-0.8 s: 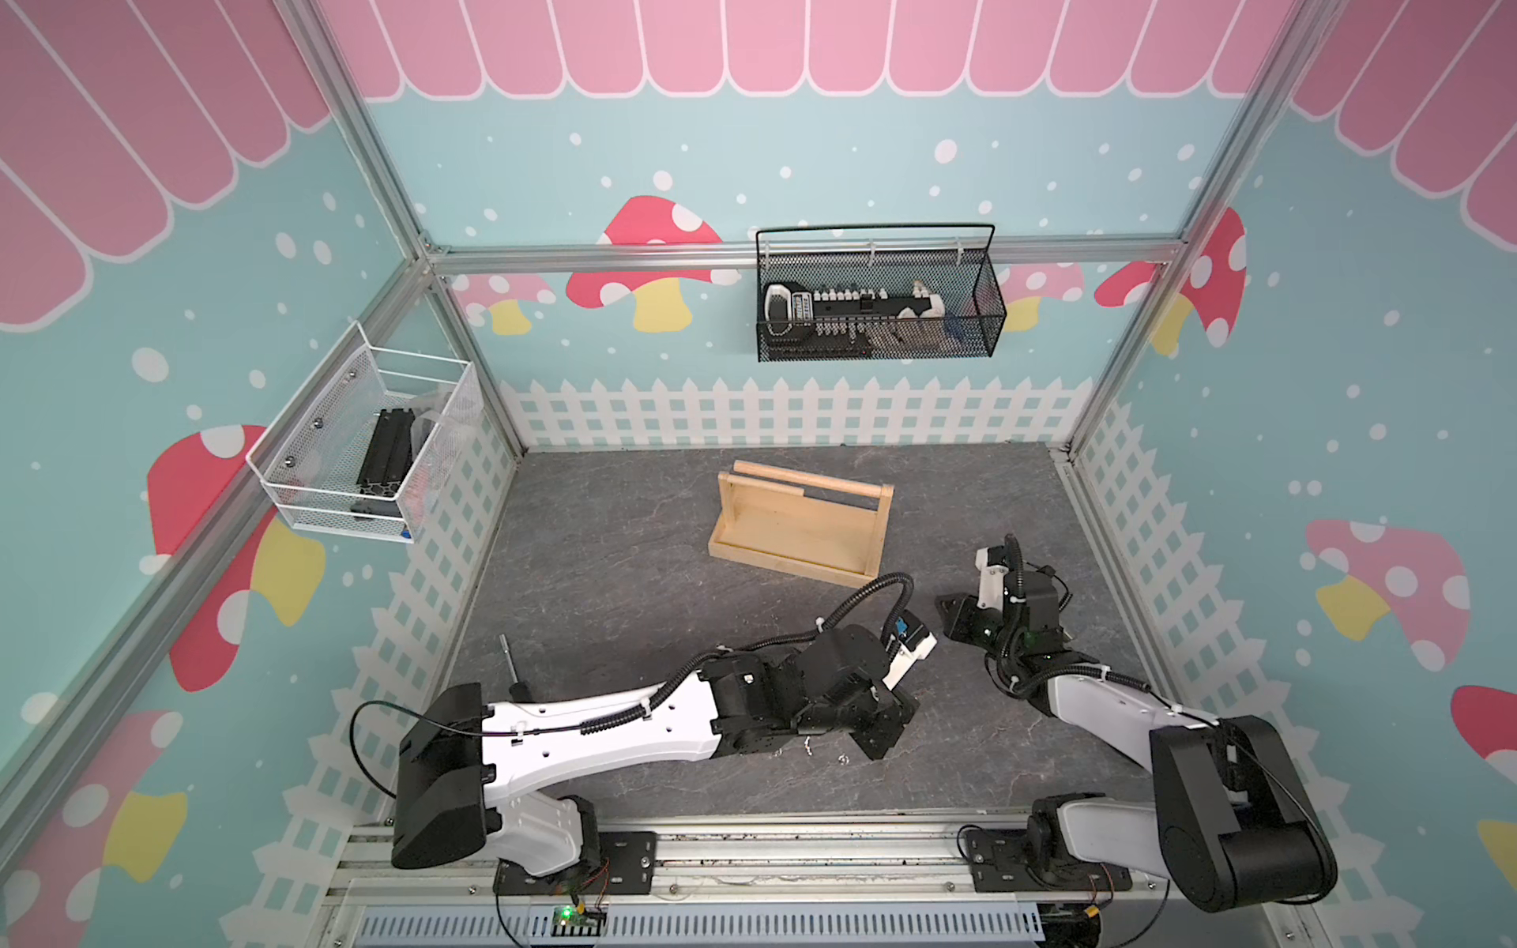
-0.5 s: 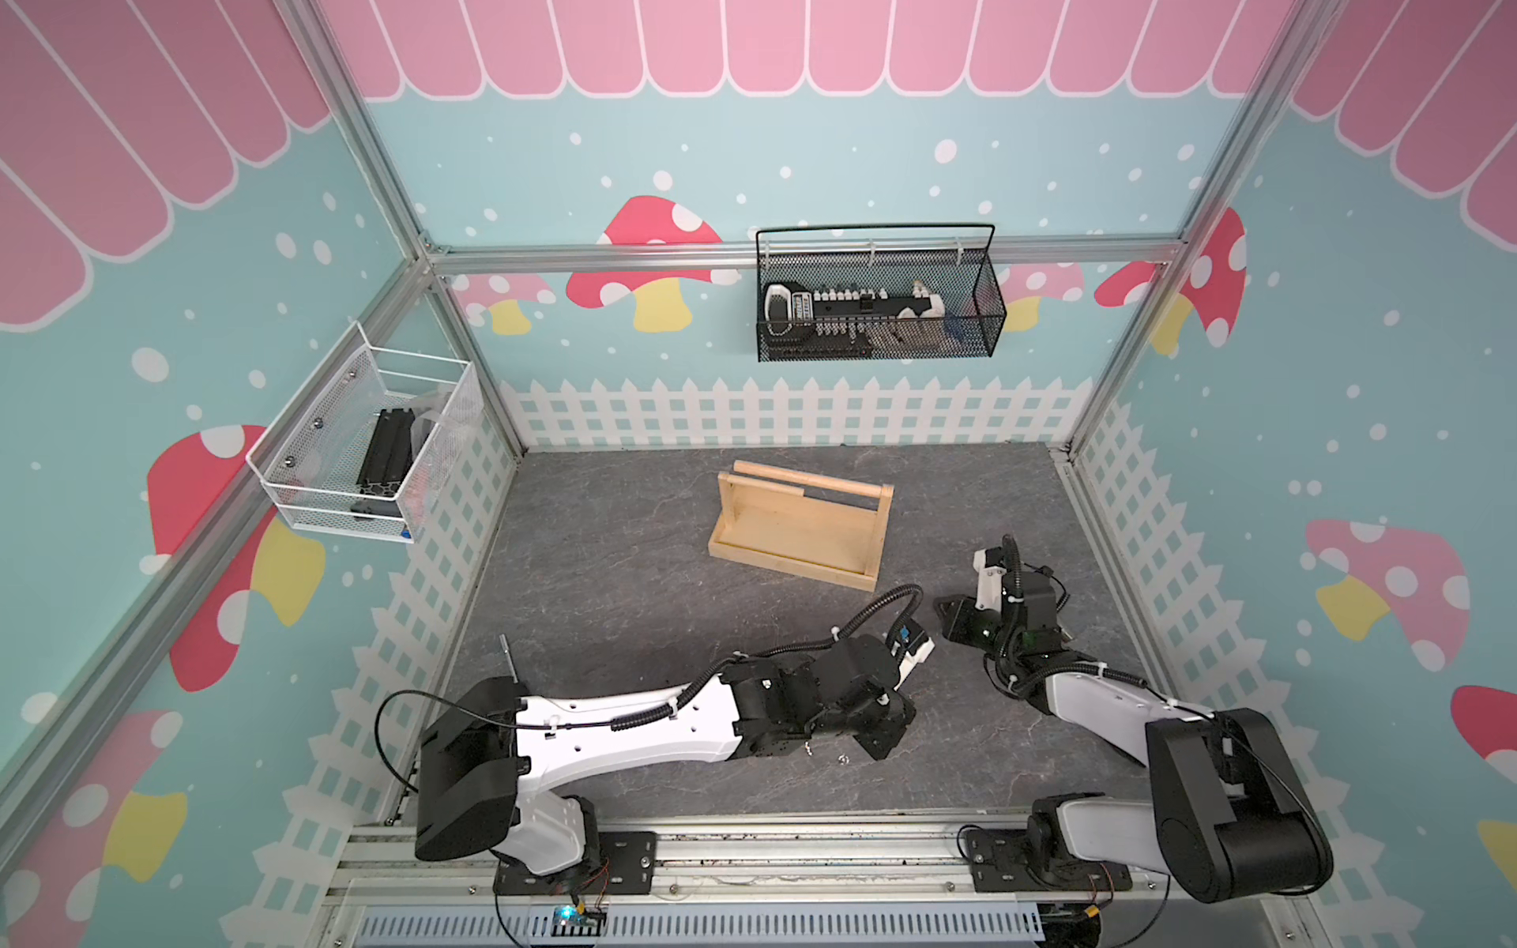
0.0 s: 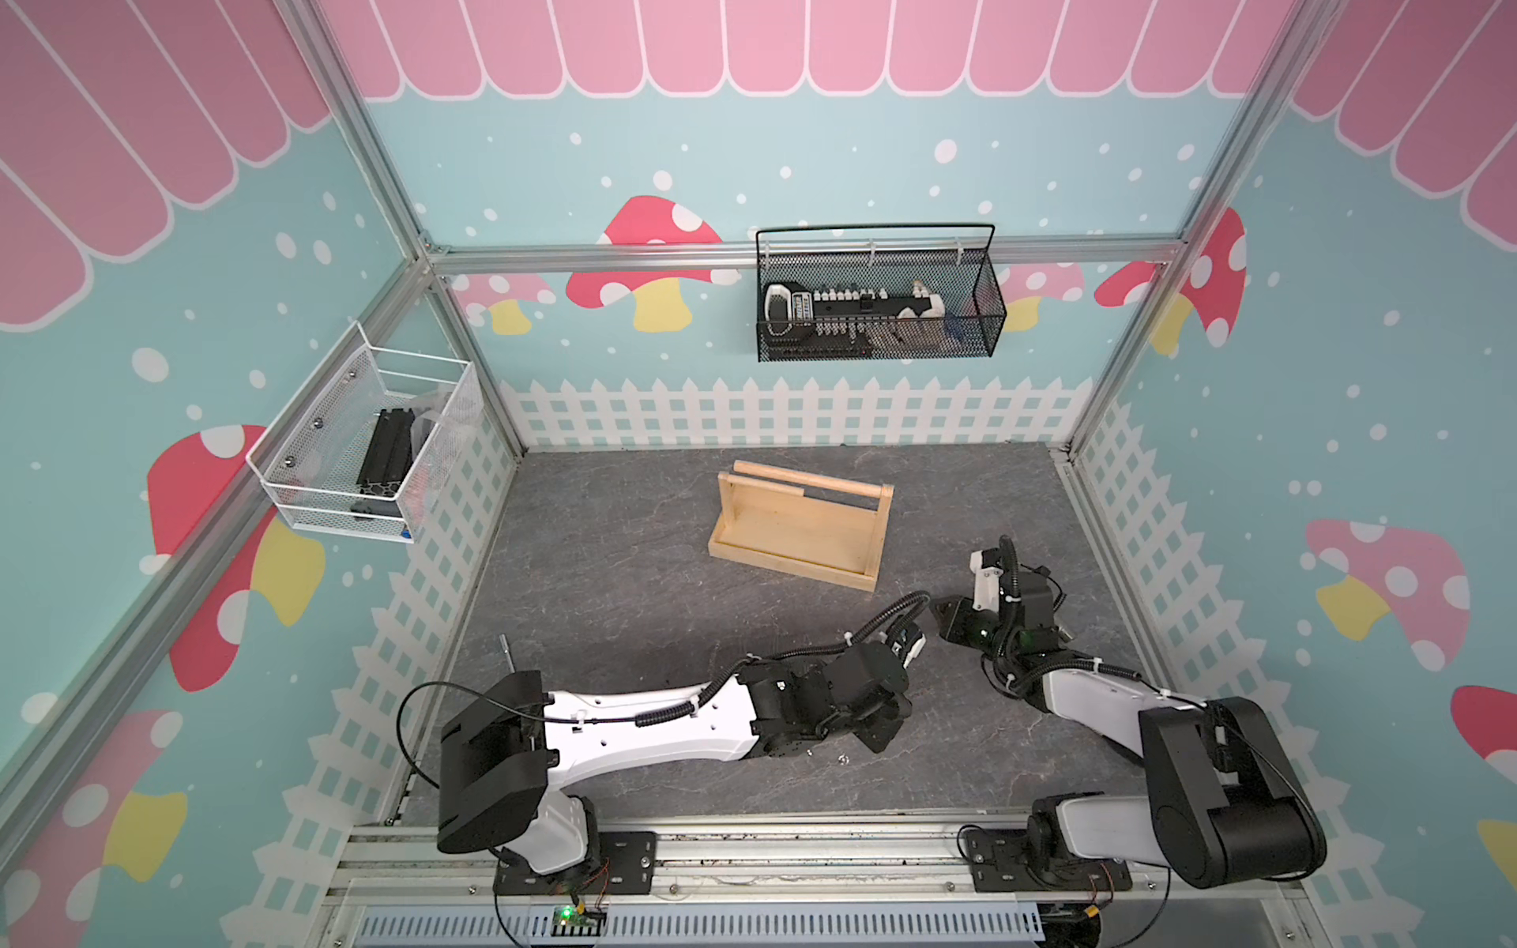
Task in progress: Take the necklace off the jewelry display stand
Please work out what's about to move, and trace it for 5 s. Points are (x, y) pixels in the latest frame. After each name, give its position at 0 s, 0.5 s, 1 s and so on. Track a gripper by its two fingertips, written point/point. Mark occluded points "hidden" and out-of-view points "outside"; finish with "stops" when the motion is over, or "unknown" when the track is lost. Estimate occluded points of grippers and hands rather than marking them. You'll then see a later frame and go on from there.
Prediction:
robot's left gripper: (896, 694)/(897, 694) (910, 708)/(911, 709) (919, 744)/(919, 745) (914, 747)/(915, 748) (892, 724)/(893, 725) (864, 699)/(865, 700) (862, 678)/(863, 679) (872, 654)/(872, 654) (874, 641)/(875, 642) (870, 641)/(876, 644) (856, 629)/(866, 634)

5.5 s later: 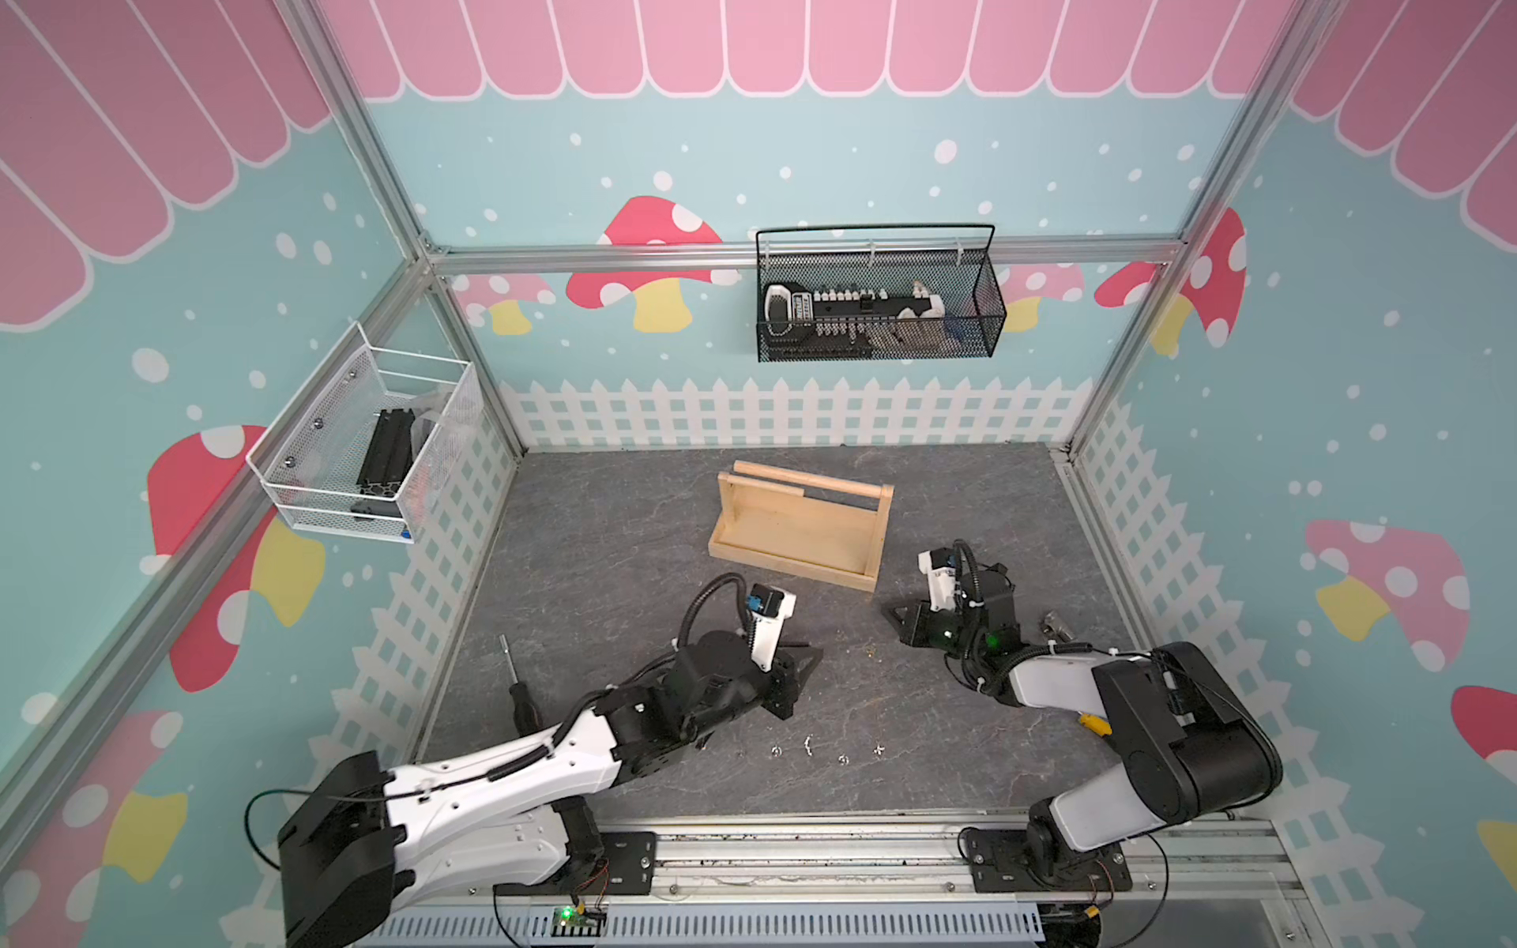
robot's left gripper: (809, 647)/(821, 653) (765, 674)/(776, 680) (759, 688)/(770, 694) (761, 690)/(772, 696) (761, 693)/(773, 699) (769, 689)/(782, 695) (703, 629)/(757, 630) (588, 593)/(646, 568) (550, 607)/(614, 587) (569, 585)/(628, 574) (588, 556)/(645, 553)
robot's right gripper: (882, 606)/(887, 607) (861, 582)/(864, 583) (861, 562)/(864, 563) (873, 544)/(876, 546) (887, 528)/(890, 529) (921, 526)/(925, 527) (996, 569)/(1053, 582) (1012, 613)/(1078, 625) (977, 588)/(1035, 587) (979, 578)/(1041, 579) (985, 577)/(1047, 581)

